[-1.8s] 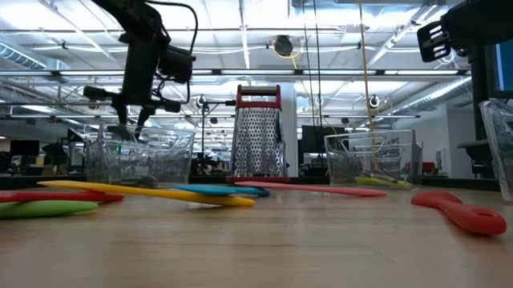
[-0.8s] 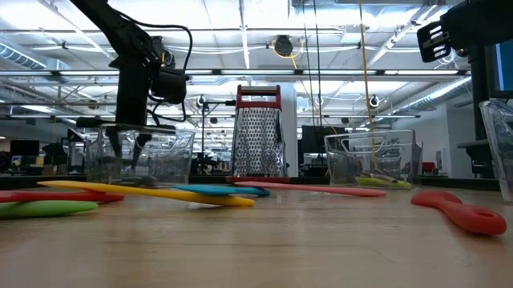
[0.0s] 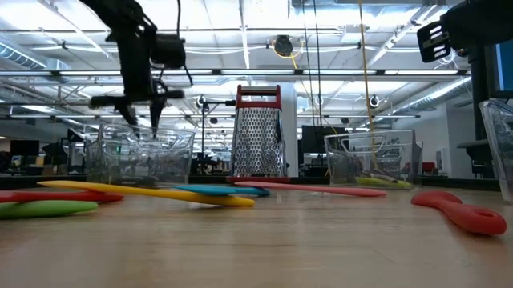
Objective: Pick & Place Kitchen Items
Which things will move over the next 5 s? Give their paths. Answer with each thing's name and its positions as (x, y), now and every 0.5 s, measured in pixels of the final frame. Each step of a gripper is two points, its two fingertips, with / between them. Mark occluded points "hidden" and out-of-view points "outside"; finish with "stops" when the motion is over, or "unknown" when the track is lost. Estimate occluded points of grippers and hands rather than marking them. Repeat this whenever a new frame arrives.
robot's left gripper: (138, 139)/(153, 138) (151, 96)/(161, 92) (155, 76)/(155, 76) (151, 66)/(151, 66) (135, 63)/(135, 63) (110, 85)/(110, 85) (100, 71)/(99, 70) (97, 50)/(97, 49) (98, 60)/(98, 60) (93, 81)/(92, 81) (93, 81)/(92, 80)
robot's right gripper: (445, 20)/(445, 20) (445, 20)/(445, 20) (443, 13)/(443, 13) (441, 12)/(441, 12) outside (369, 27)/(366, 29) (326, 85)/(321, 86) (311, 135)/(302, 132) (308, 170)/(299, 163) (298, 178)/(290, 170) (297, 185)/(290, 179)

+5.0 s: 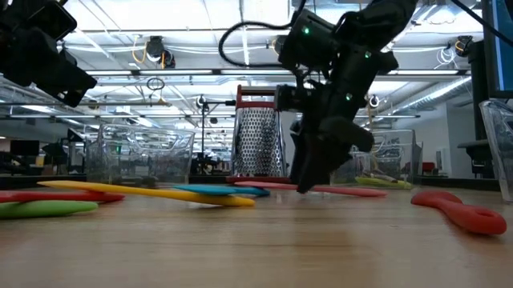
pink silicone spatula: (311, 189) (311, 189) (312, 188) (338, 125) (365, 61) (404, 25) (461, 31) (507, 35) hidden hidden hidden
robot's right gripper: (297, 185)/(290, 179) (298, 207)/(294, 201) (295, 195)/(295, 195) (287, 87)/(287, 87) (328, 12)/(328, 14) (368, 32)/(369, 34) (478, 35)/(480, 38) outside outside outside outside

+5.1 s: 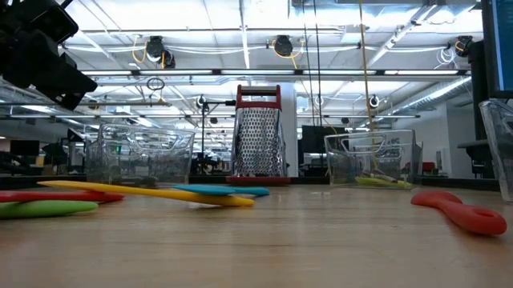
robot's left gripper: (94, 85)/(92, 83) (94, 85)/(92, 84) (93, 85)/(93, 84) (94, 87)/(91, 85) (94, 87)/(91, 85) (94, 87)/(91, 85) (94, 87)/(91, 85) (96, 87)/(94, 85) (97, 87)/(94, 85) (95, 93)/(92, 91) (113, 81)/(112, 79)
robot's right gripper: outside outside outside outside outside outside outside outside outside (328, 17)/(327, 17) (290, 53)/(286, 52)

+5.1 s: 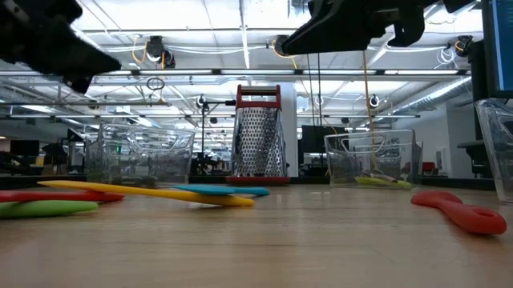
robot's left gripper: (120, 66)/(119, 64) (172, 75)/(171, 75) (234, 110)/(232, 112) (275, 82)/(275, 83) (279, 84)/(279, 85) (275, 94)/(274, 95) (275, 99)/(274, 100) (272, 102)/(270, 103) (267, 109)/(247, 123) (253, 161)/(232, 175) (252, 173)/(231, 186)
robot's right gripper: (288, 49)/(284, 48) (292, 49)/(288, 48) (356, 22)/(348, 24) (386, 0)/(376, 6) outside/(376, 2) stops

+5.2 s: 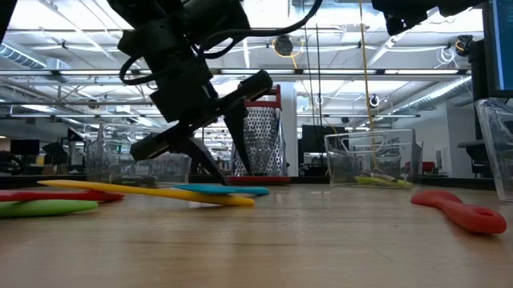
teal silicone spoon: (220, 190) (220, 190) (220, 190) (223, 190) (239, 155) (263, 99) (286, 42) (277, 4) hidden hidden hidden
robot's left gripper: (251, 174)/(229, 186) (253, 172)/(231, 185) (260, 205)/(237, 214) (253, 217)/(228, 226) (239, 224)/(237, 225) (249, 194)/(248, 194) (280, 78)/(279, 78) outside outside outside outside
robot's right gripper: outside/(376, 3) outside/(373, 5) (382, 8)/(373, 14) (382, 7)/(373, 14) (382, 7)/(373, 14) outside/(371, 5) outside/(371, 1) outside outside outside outside

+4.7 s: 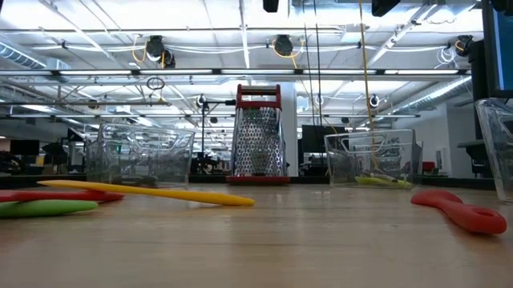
teal silicone spoon: hidden hidden hidden (369, 2) (367, 2) (365, 4) (410, 6) (454, 18) (490, 55) (503, 82) hidden
robot's left gripper: outside outside outside outside outside outside (307, 19)/outside (273, 91)/(277, 81) (275, 96)/(278, 87) (247, 74)/(242, 60) (179, 71)/(167, 51)
robot's right gripper: outside outside outside outside outside outside outside (445, 16)/(445, 20) outside outside outside

